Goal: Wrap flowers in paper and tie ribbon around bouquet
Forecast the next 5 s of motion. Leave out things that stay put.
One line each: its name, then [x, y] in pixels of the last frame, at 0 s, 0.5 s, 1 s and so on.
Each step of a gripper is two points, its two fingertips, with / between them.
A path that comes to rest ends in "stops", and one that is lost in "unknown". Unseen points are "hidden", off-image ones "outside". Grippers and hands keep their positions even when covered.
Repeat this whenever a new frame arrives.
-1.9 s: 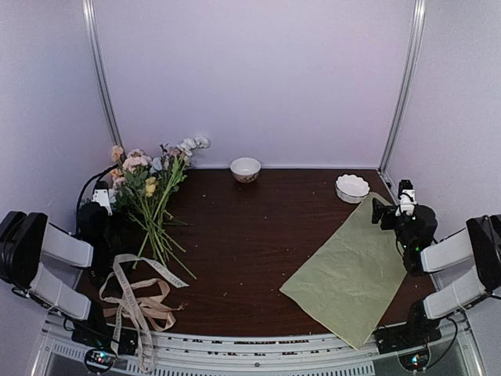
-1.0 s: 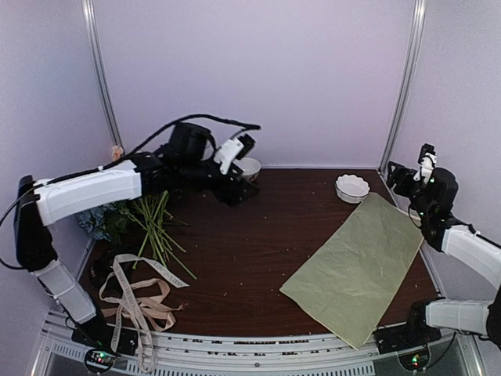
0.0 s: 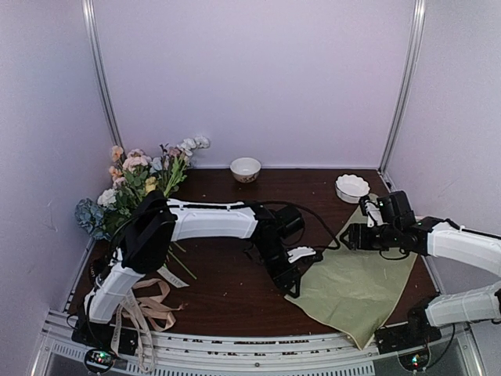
green and peach wrapping paper: [357, 273] [356, 273] [352, 262] [344, 260] [344, 261] [343, 259] [342, 258] [339, 251] [338, 247] stops
pink wrapping paper: hidden [356, 273] [352, 264] [345, 262] [345, 262] [345, 262] [345, 262] [345, 262] stops
robot's left gripper: [292, 290]/[297, 297] [293, 292]/[293, 292] [285, 252]/[285, 252] [273, 257]/[273, 257] [270, 262]/[270, 262] [270, 262]/[270, 262] [269, 264]/[269, 264] [268, 266]/[268, 267] [264, 240]/[273, 257] [311, 260]/[305, 289] [324, 265]/[322, 280]
robot's right gripper: [340, 238]/[358, 239] [343, 249]/[362, 250] [350, 247]/[369, 247] [349, 280]/[369, 285] [341, 289]/[358, 303] [345, 300]/[366, 313] [337, 296]/[355, 305] [332, 284]/[346, 290] [338, 285]/[338, 285] [339, 280]/[339, 280] [342, 281]/[342, 281]

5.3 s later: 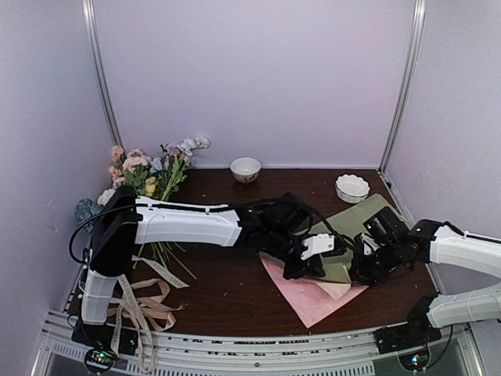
green and peach wrapping paper: [341, 244] [345, 221] [299, 182] [210, 164] [156, 170] [176, 185] [206, 198] [212, 197] [213, 197] [218, 200] [248, 221]
pink wrapping paper: [341, 261] [341, 261] [341, 261] [341, 261] [348, 262] [361, 266] [366, 268] stops
robot's left gripper: [323, 274]/[323, 276] [337, 241]/[337, 242] [260, 135]/[260, 136] [131, 127]/[131, 127] [99, 139]/[99, 139] [153, 149]/[154, 149] [243, 193]/[243, 193] [250, 191]/[250, 192] [250, 191]/[250, 192] [242, 192]/[251, 210] [231, 168]/[244, 213]
robot's right gripper: [345, 281]/[346, 281] [360, 239]/[380, 243] [364, 203]/[384, 204] [254, 248]/[272, 235] [253, 258]/[264, 246] [300, 279]/[312, 268] [281, 205]/[296, 205] [265, 186]/[268, 192] [259, 178]/[260, 185] [258, 179]/[258, 179] [260, 156]/[260, 156]

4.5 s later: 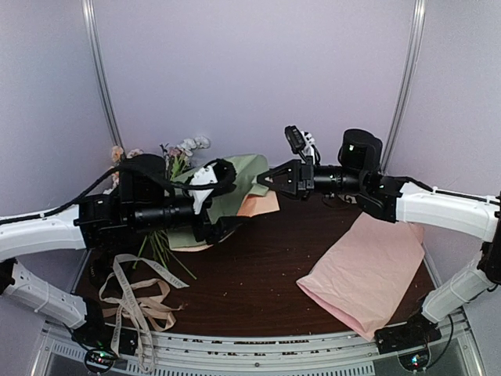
green and peach wrapping paper: [219, 201] [250, 223] [264, 230] [260, 226] [252, 226] [245, 230] [237, 235] [240, 230] [253, 219] [266, 232] [280, 248]
robot's left gripper: [235, 188]/[249, 219] [237, 164]/[252, 207] [251, 171]/[262, 189] [251, 169]/[251, 169] [173, 219]/[174, 219] [153, 229]/[153, 229] [152, 231]/[152, 231] [154, 229]/[155, 229] [156, 224]/[156, 224] [151, 200]/[151, 200] [191, 235]/[191, 235]
robot's right gripper: [258, 179]/[258, 179] [258, 155]/[258, 155] [256, 143]/[257, 143] [259, 139]/[264, 138] [304, 179]/[321, 178] [319, 213]/[345, 212] [307, 229]/[332, 227] [298, 228]/[299, 228] [332, 187]/[332, 187] [350, 173]/[351, 173] [364, 236]/[366, 236]

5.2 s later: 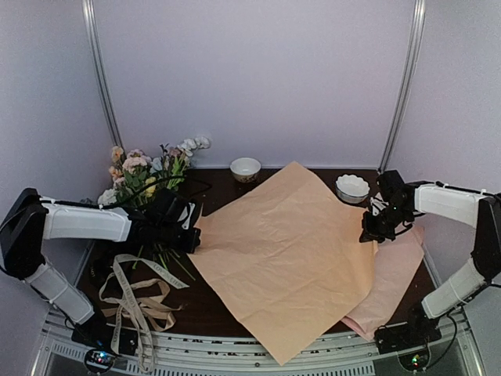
peach rose stem: [141, 190] [141, 190] [141, 190] [141, 190] [141, 190] [140, 190] [132, 181] [145, 129] [216, 82] [232, 86] [283, 164]
robot's left gripper: [197, 242]/[198, 242] [199, 242]/[199, 242] [187, 218]/[209, 224] [139, 184]/[154, 182] [134, 198]/[143, 195] [137, 208]/[144, 206] [135, 199]/[136, 199] [123, 168]/[124, 168] [227, 131]/[228, 132] [245, 135]/[246, 135] [182, 155]/[201, 153]
robot's right gripper: [361, 240]/[362, 240] [359, 238]/[361, 238] [360, 224]/[376, 227] [364, 210]/[381, 212] [358, 215]/[375, 215] [357, 215]/[374, 214] [357, 213]/[374, 213] [353, 210]/[370, 209] [247, 170]/[257, 165] [234, 161]/[235, 161] [277, 205]/[278, 205]

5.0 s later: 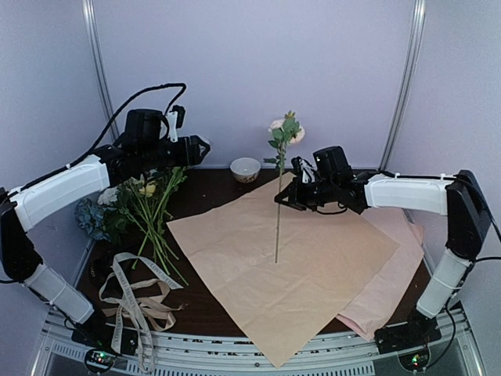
peach rose stem: [283, 161] [286, 209] stops
pink peony stem: [142, 184] [142, 184] [142, 184] [122, 142] [199, 87] [268, 126] [294, 187] [310, 208] stops
white flower stem: [172, 184] [172, 184] [172, 184] [172, 184] [172, 184] [172, 184] [172, 184] [172, 184] [170, 183] [164, 175] [160, 168]
robot's left gripper: [189, 150]/[209, 148] [130, 188]/[149, 183] [144, 205]/[145, 204] [129, 173]/[130, 173] [193, 156]/[194, 156] [240, 183]/[241, 184] [191, 166]/[207, 166] [157, 190]/[168, 190] [167, 191]/[171, 192] [161, 186]/[162, 186] [154, 174]/[158, 174]
robot's right gripper: [276, 200]/[277, 201] [283, 228]/[296, 234] [291, 220]/[305, 224] [293, 213]/[307, 215] [249, 152]/[260, 155] [247, 136]/[247, 136] [289, 194]/[290, 195] [301, 214]/[314, 218] [310, 211]/[323, 214] stops

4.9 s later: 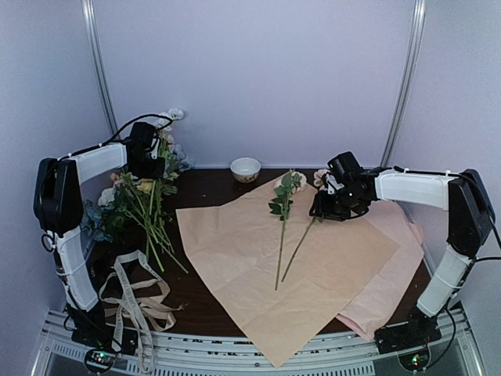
white flower stem: [159, 166] [165, 178] [161, 173] [158, 168] [151, 144] [143, 85] [194, 88] [240, 112] [272, 187] [278, 210] [278, 210]
robot's left gripper: [155, 173]/[158, 174] [150, 186]/[156, 186] [156, 200]/[162, 200] [156, 201]/[156, 201] [147, 179]/[148, 179] [153, 128]/[153, 128] [233, 133]/[233, 133] [243, 140]/[245, 142] [181, 176]/[200, 174] [148, 205]/[159, 202] [145, 218]/[153, 216]
robot's right gripper: [311, 213]/[324, 216] [312, 213]/[326, 215] [313, 214]/[326, 216] [313, 214]/[326, 216] [313, 214]/[327, 216] [295, 197]/[308, 198] [242, 150]/[251, 146] [242, 158]/[242, 158] [277, 217]/[278, 218] [286, 217]/[297, 222] [292, 210]/[305, 213]

